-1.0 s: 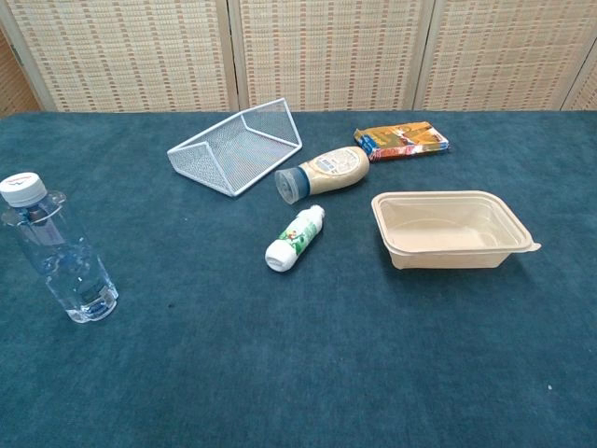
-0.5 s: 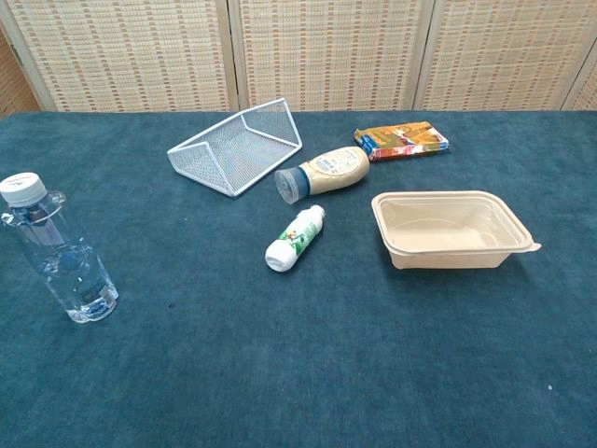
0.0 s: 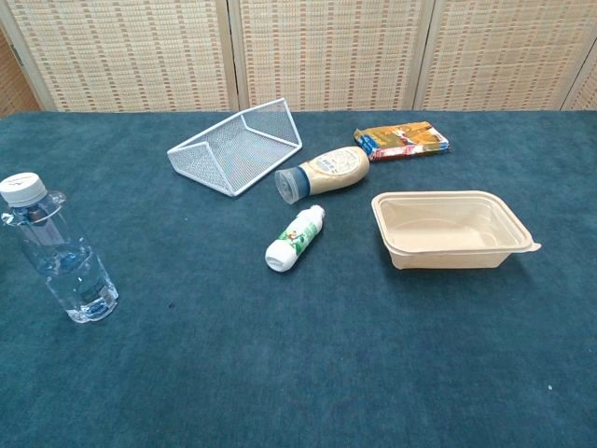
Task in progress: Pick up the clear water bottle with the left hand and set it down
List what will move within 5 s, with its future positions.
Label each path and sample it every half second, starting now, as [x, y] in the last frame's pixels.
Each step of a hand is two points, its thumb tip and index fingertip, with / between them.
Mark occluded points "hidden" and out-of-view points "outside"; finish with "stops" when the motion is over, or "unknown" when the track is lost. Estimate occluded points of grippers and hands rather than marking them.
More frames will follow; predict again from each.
clear water bottle with white cap: [62, 253] [62, 253] [63, 253] [70, 252] [81, 257] [83, 256] [64, 230] [44, 192] [39, 168] [37, 161] [26, 194]
black five-fingered robot hand: outside outside [41, 280]/[41, 217] [63, 286]/[80, 234] [80, 283]/[98, 220] [94, 265]/[109, 212] [86, 230]/[95, 195] [69, 197]/[74, 163] [60, 167]/[67, 136] [20, 122]/[47, 110] [51, 218]/[41, 158]

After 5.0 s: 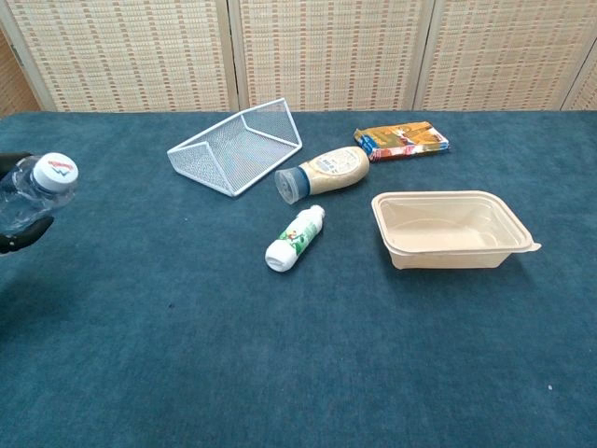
clear water bottle with white cap: [26, 194] [41, 186] [21, 135] [26, 145] [21, 120] [44, 171] [66, 217] [75, 227] [71, 227] [55, 226] [55, 226]
black five-fingered robot hand: [51, 218]/[41, 158] [58, 187]/[61, 155] [38, 132]/[42, 101] [46, 143]/[49, 114] [32, 109]/[38, 81] [65, 168]/[70, 141] [90, 215]/[88, 184] [97, 222]/[91, 159] [90, 214]/[83, 135] [67, 190]/[70, 102] outside

